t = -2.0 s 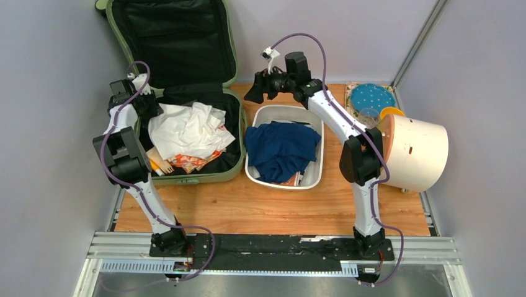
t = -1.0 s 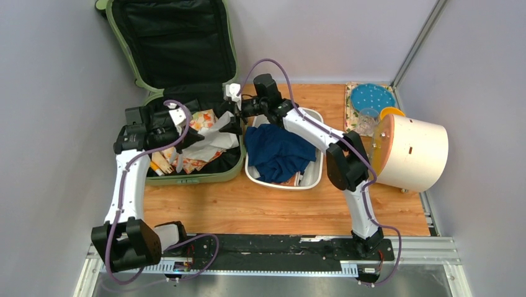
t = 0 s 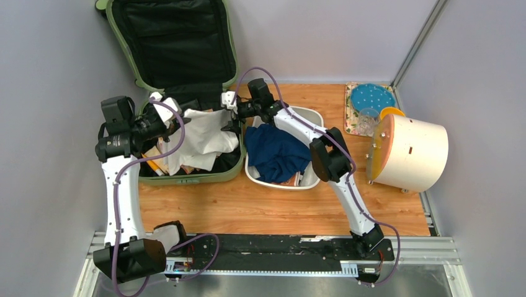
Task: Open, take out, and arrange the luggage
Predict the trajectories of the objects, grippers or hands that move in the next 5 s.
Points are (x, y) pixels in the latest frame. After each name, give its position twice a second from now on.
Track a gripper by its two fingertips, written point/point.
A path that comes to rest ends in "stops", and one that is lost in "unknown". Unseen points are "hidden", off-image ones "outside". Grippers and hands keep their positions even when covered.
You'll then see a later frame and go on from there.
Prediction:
white cloth: (201, 139) (200, 125) (224, 108) (261, 105) (285, 100) (292, 85) (288, 125) (285, 157) (284, 148) stops
robot's left gripper: (190, 118)/(190, 118) (181, 101)/(181, 101) (199, 67)/(199, 67) (231, 74)/(231, 74) (258, 65)/(258, 65) (262, 42)/(262, 42) (258, 109)/(258, 109) (258, 141)/(258, 141) (261, 126)/(261, 126) (256, 108)/(264, 115) (182, 108)/(195, 111)
robot's right gripper: (223, 129)/(222, 108) (228, 118)/(228, 118) (262, 78)/(262, 78) (301, 82)/(301, 82) (326, 67)/(326, 67) (335, 41)/(335, 41) (325, 102)/(325, 102) (318, 135)/(318, 135) (312, 122)/(313, 122) (306, 118)/(318, 103) (290, 123)/(301, 110)

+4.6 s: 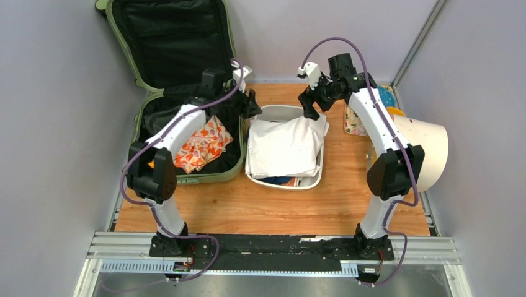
black leather pouch: (172, 117) (172, 117) (172, 117) (172, 117) (175, 117) (184, 119) stops
robot's left gripper: (251, 102)/(261, 111) (175, 114)/(188, 117) (164, 136)/(176, 138) (175, 122)/(184, 126) (184, 121)/(189, 124) (192, 125)/(195, 128) (187, 124)/(187, 124) (185, 127)/(185, 127) (185, 121)/(189, 125) (196, 96)/(202, 104) (215, 118)/(219, 125)
robot's right gripper: (305, 116)/(317, 101) (288, 123)/(298, 110) (280, 120)/(289, 108) (277, 116)/(287, 104) (277, 114)/(287, 102) (277, 114)/(287, 102) (277, 114)/(287, 102) (276, 115)/(286, 103) stops

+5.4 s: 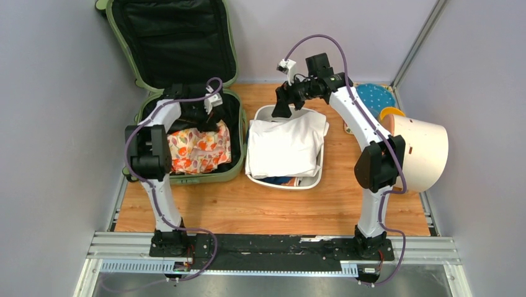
orange floral cloth: (198, 149) (198, 153) (198, 154) (201, 153) (205, 150) (204, 151) (212, 152) (242, 149) (272, 147) (294, 161) (290, 150)
black leather pouch: (184, 119) (187, 125) (187, 125) (187, 125) (187, 125) (187, 125) (189, 130) stops
robot's left gripper: (220, 129)/(220, 129) (220, 139)/(220, 139) (221, 141)/(221, 141) (216, 127)/(219, 143) (193, 125)/(196, 143) (203, 119)/(200, 137) (217, 130)/(210, 148) (214, 126)/(214, 126) (249, 114)/(249, 114) (274, 144)/(274, 144) (268, 126)/(271, 132)
robot's right gripper: (272, 115)/(282, 104) (239, 121)/(244, 105) (229, 146)/(226, 126) (224, 139)/(224, 139) (230, 145)/(230, 145) (229, 155)/(229, 155) (231, 156)/(231, 156) (243, 134)/(243, 134) (285, 109)/(285, 109) (313, 144)/(313, 144) (304, 122)/(304, 122)

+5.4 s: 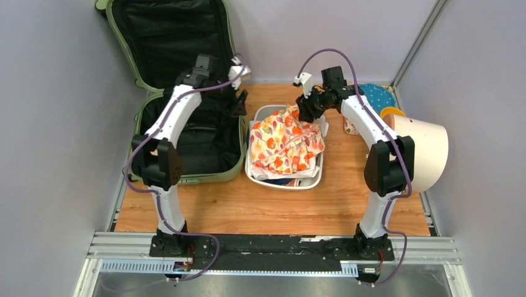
black leather pouch: (189, 130) (189, 130) (189, 130) (197, 126) (219, 116) (241, 106) (261, 120) (280, 142) (286, 148) stops
robot's left gripper: (236, 101)/(245, 113) (181, 115)/(194, 119) (189, 125)/(199, 137) (193, 121)/(197, 135) (194, 119)/(194, 119) (217, 91)/(217, 91) (283, 129)/(283, 129) (288, 133)/(288, 133) (266, 117)/(277, 118) (213, 89)/(227, 94) (209, 103)/(224, 110)
robot's right gripper: (299, 119)/(304, 112) (302, 113)/(312, 102) (289, 140)/(296, 130) (289, 141)/(296, 131) (294, 133)/(302, 122) (310, 117)/(320, 106) (332, 121)/(345, 110) (331, 130)/(344, 119) (312, 141)/(321, 130) (281, 189)/(281, 178) (277, 191)/(277, 187)

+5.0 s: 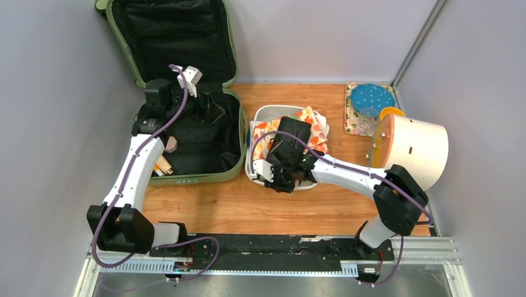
white cloth: (285, 148) (298, 120) (309, 103) (315, 99) stops
orange floral cloth: (288, 144) (301, 116) (312, 99) (317, 94) stops
black leather pouch: (287, 148) (299, 119) (310, 100) (317, 94) stops
white plastic basket: (284, 148) (296, 121) (307, 105) (313, 100) stops
navy blue garment: (282, 150) (294, 124) (305, 107) (311, 102) stops
cream round drawer organizer: (408, 153) (408, 153) (408, 153) (408, 153) (408, 153) (408, 153) (408, 153) (408, 153) (398, 157) (381, 170) (379, 182)
robot's left gripper: (209, 103)/(224, 110) (209, 105)/(224, 111) (197, 107)/(212, 110) (192, 109)/(205, 110) (194, 109)/(207, 110) (198, 111)/(210, 113) (204, 112)/(215, 114) (204, 111)/(216, 114) (208, 113)/(220, 117) (226, 126)/(236, 132) (261, 145)/(266, 156)
robot's right gripper: (277, 191)/(277, 187) (288, 163)/(288, 162) (305, 135)/(305, 134) (312, 132)/(312, 131) (313, 131)/(315, 114) (357, 96)/(377, 87) (424, 118)/(447, 125) (427, 124)/(448, 130) (412, 123)/(425, 128) (386, 135)/(397, 146) (400, 143)/(420, 141)

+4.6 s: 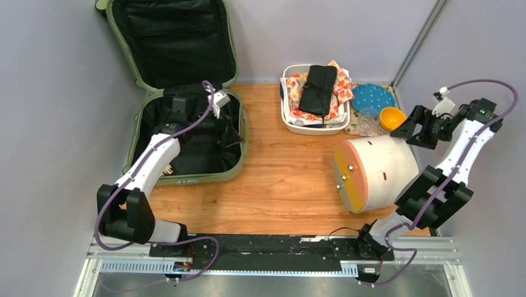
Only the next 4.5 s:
cream round drawer organizer: (376, 174) (380, 185) (374, 185) (373, 185) (369, 185) (360, 176) (350, 164) (348, 162) stops
robot's left gripper: (235, 130)/(244, 139) (274, 151)/(278, 162) (311, 155)/(315, 166) (304, 151)/(309, 161) (317, 165)/(320, 177) (311, 169)/(315, 179) (312, 138)/(319, 147) (305, 124)/(312, 133) (286, 153)/(288, 167) (302, 162)/(303, 173)
robot's right gripper: (392, 134)/(407, 141) (395, 149)/(414, 146) (365, 147)/(377, 145) (388, 124)/(408, 121) (409, 191)/(420, 188) (369, 184)/(376, 179) (363, 162)/(371, 161) (375, 151)/(388, 152) (373, 124)/(390, 118) (349, 144)/(363, 136)

